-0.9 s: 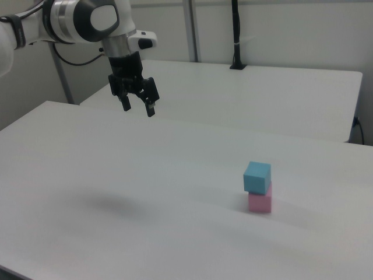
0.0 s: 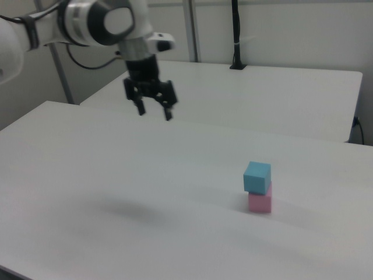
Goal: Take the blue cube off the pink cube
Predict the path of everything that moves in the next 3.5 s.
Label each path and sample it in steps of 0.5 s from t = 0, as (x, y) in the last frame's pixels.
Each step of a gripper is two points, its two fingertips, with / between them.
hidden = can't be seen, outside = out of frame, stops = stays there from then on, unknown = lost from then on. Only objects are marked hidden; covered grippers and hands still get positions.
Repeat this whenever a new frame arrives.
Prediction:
blue cube: (257, 178) (257, 178) (257, 178) (246, 167) (234, 155) (218, 153) (199, 159) (186, 163)
gripper: (170, 120)/(145, 115) (239, 150)/(209, 147) (267, 168)/(236, 167) (274, 185)/(246, 182) (263, 170)/(245, 168) (205, 159)/(191, 158) (197, 159)/(174, 156) (167, 124)/(143, 120)

